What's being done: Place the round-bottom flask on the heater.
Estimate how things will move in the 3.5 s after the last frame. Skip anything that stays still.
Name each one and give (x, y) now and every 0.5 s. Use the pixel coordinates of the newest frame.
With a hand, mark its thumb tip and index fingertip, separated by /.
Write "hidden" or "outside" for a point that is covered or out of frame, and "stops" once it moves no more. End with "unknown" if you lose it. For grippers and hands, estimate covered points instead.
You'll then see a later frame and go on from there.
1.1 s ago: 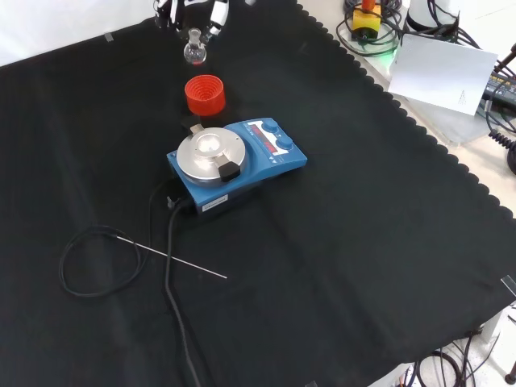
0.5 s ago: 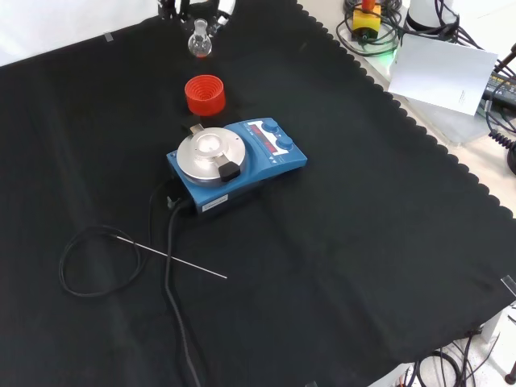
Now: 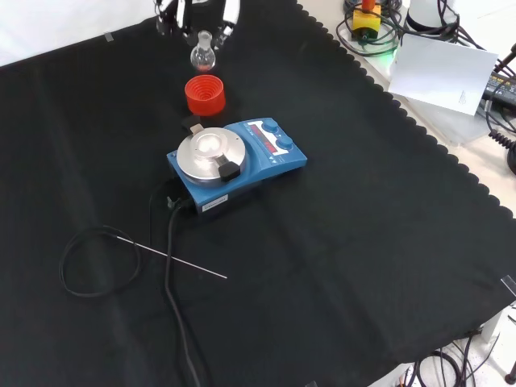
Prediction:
clear glass round-bottom flask: (203, 54) (208, 77) (209, 103) (207, 124) (205, 131) (205, 134) stops
five-fingered robot hand: (214, 47)/(196, 42) (219, 70)/(200, 66) (220, 97)/(200, 93) (218, 117)/(197, 114) (215, 124)/(194, 121) (215, 124)/(193, 123) (216, 121)/(191, 123) (218, 117)/(189, 123)

